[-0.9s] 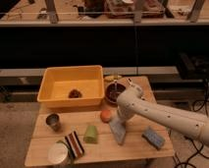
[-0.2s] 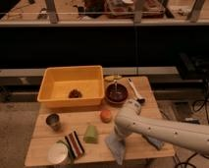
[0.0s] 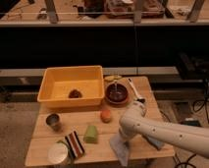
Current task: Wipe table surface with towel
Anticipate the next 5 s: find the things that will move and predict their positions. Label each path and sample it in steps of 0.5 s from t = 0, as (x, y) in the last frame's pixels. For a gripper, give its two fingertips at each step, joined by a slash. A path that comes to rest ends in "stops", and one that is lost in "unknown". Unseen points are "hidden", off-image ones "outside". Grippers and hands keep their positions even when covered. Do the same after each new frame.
gray towel: (120, 149) (133, 140) (132, 134) (132, 134) (132, 134) (131, 133) (126, 130) (119, 132) (111, 141) (121, 151) (127, 142)
robot's right gripper: (126, 138)/(122, 140) (139, 131)/(136, 132) (139, 124)/(135, 125) (139, 124)/(135, 125) (139, 124)/(135, 125) (138, 124)/(135, 125) (131, 120)/(127, 121) (123, 122)/(119, 124) (116, 131)/(112, 133) (127, 141)/(124, 143) (134, 135)/(130, 137)

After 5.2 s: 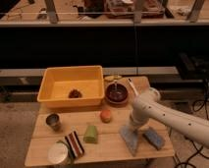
gray towel: (129, 138) (123, 127) (119, 134) (117, 143) (121, 138) (126, 133) (123, 130) (113, 132) (113, 141) (121, 144) (126, 140)
robot's right gripper: (135, 127)/(132, 129) (128, 118)/(124, 119) (123, 121)/(119, 123) (122, 133)/(118, 136) (132, 130)/(129, 132) (139, 123)/(135, 124) (125, 120)/(122, 121) (114, 120)/(111, 122) (116, 133)/(113, 135) (127, 135)/(124, 137) (131, 127)/(128, 129)

